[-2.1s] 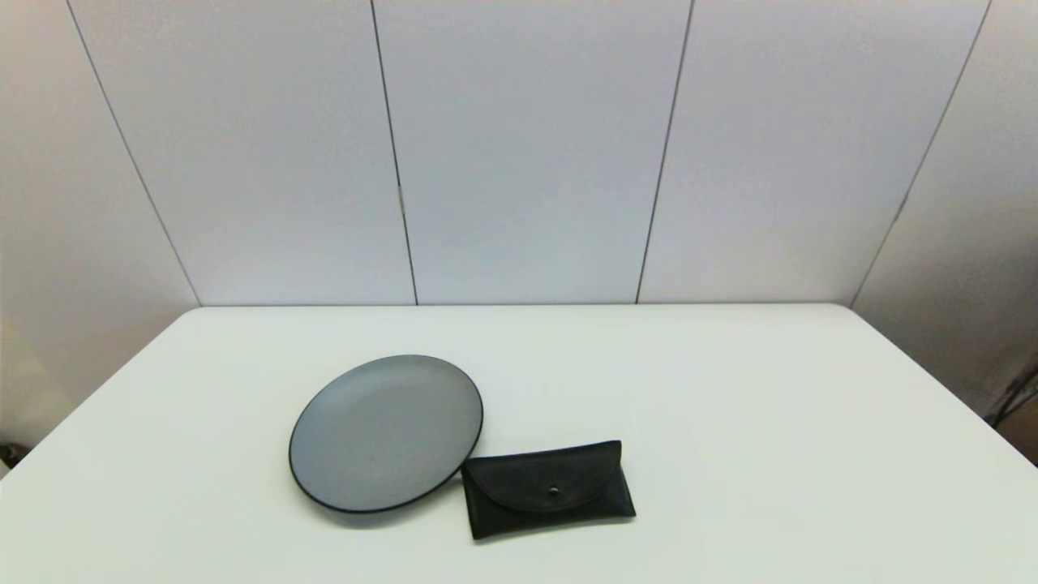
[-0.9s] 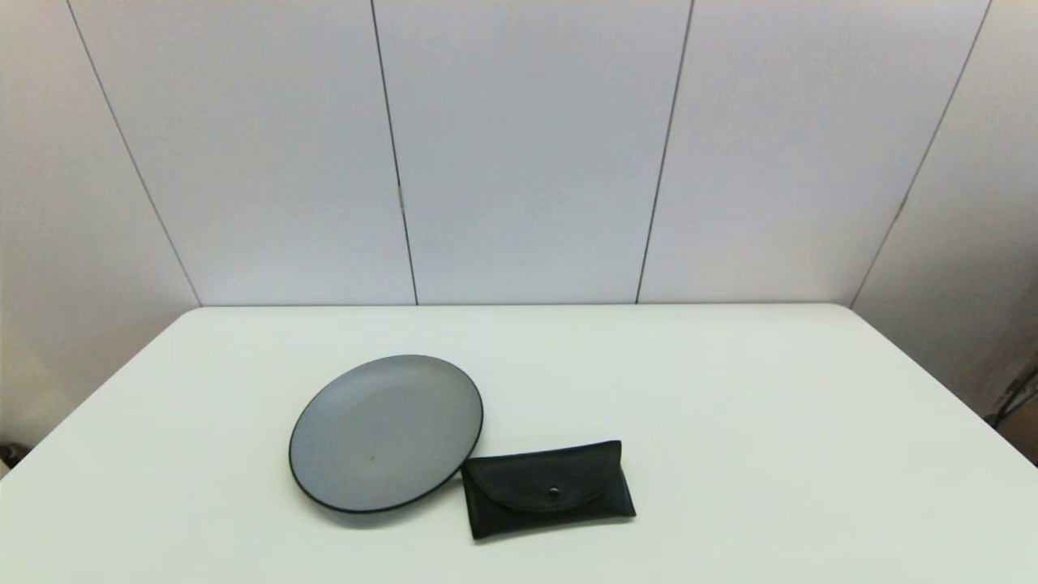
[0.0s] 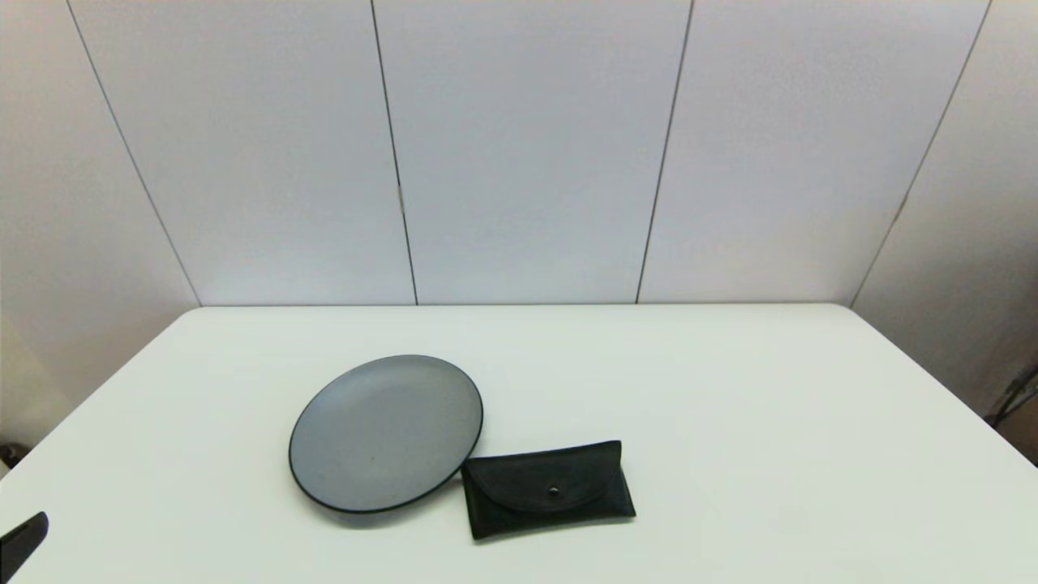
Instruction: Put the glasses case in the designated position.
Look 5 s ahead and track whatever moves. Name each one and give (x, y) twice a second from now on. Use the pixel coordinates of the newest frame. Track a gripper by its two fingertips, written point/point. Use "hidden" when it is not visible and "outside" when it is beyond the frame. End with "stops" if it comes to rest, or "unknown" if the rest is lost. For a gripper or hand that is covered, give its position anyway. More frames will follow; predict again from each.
robot's left gripper: outside/(46, 522) outside/(55, 431) (89, 315)/(166, 403) (220, 331)/(225, 458) (290, 418)/(221, 582) (309, 478)/outside (340, 502)/outside (388, 425)/(397, 529) (460, 381)/(483, 472) (500, 397)/(523, 491) (520, 415)/(539, 512)

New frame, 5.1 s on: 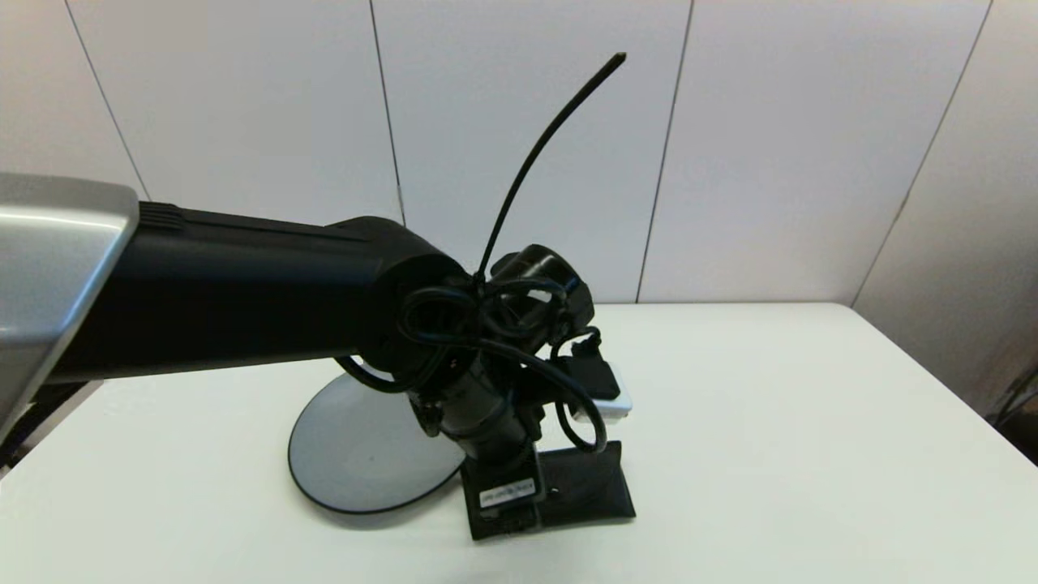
robot's left gripper: (513, 413)/(530, 511) (513, 406)/(535, 501) (529, 428)/(553, 525) (531, 439)/(554, 537) (532, 445)/(554, 542) (530, 447)/(552, 543) (524, 443)/(548, 537) (528, 462)/(540, 509) (528, 463)/(539, 506) (530, 462)/(539, 496) (532, 450)/(539, 472)

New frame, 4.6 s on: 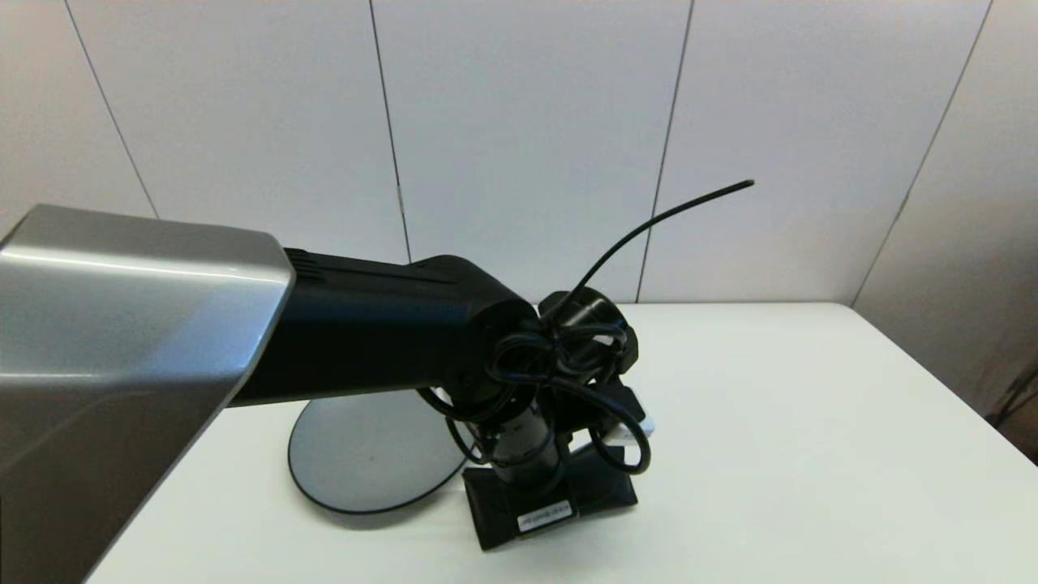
black leather glasses case: (548, 492) (532, 458) (484, 397) (436, 335) (365, 282) (308, 269) (324, 286) (335, 300) (346, 314) (362, 290) (371, 288)
robot's left gripper: (531, 463)/(538, 489) (533, 445)/(539, 466) (528, 406)/(535, 425) (453, 324)/(462, 340) (336, 272)/(347, 284) (289, 265)/(297, 275) (289, 293)/(291, 302) (264, 307)/(263, 316) (311, 309)/(310, 317) (340, 284)/(341, 291) (348, 283)/(349, 290)

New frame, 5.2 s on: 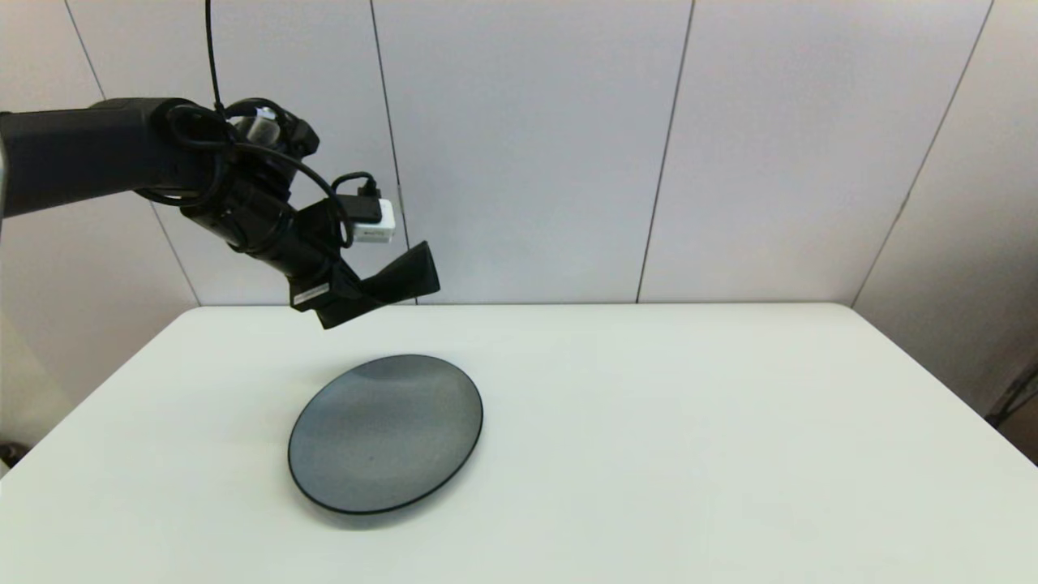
black leather glasses case: (375, 289) (382, 297) (387, 298) (391, 302) (397, 306) (399, 308) (400, 316) (401, 328) stops
robot's left gripper: (352, 285)/(353, 292) (360, 288)/(360, 295) (366, 297)/(366, 304) (369, 297)/(369, 303) (379, 303)/(380, 310) (378, 304)/(378, 311) (376, 303)/(376, 310) (374, 286)/(374, 326) (373, 263)/(379, 317) (367, 191)/(395, 257) (256, 133)/(324, 205)

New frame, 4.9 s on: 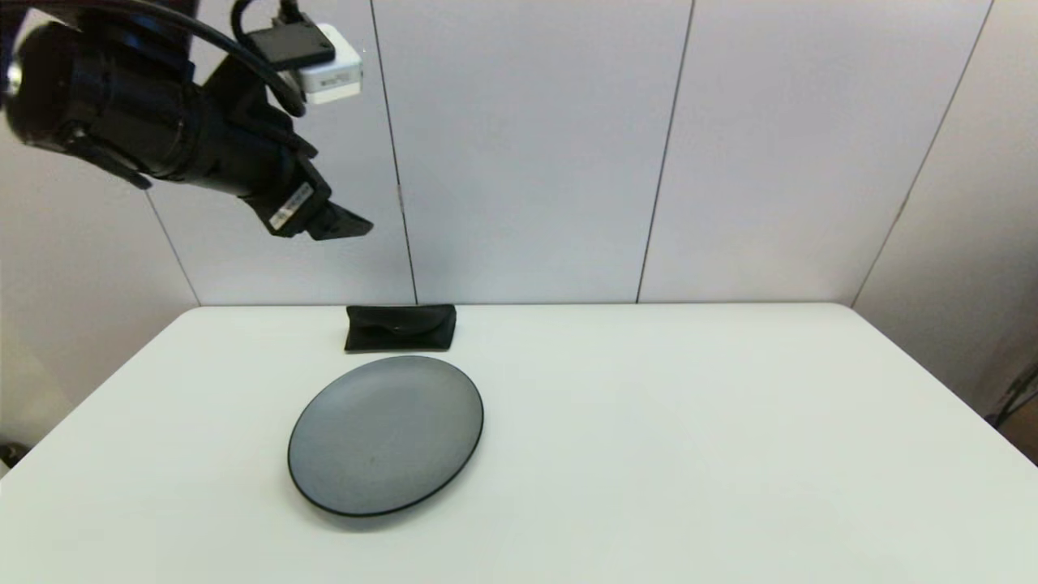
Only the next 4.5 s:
robot's left gripper: (304, 150)/(358, 222) (91, 125)/(201, 187) outside/(83, 223) outside/(71, 420) outside/(68, 563) outside outside stops

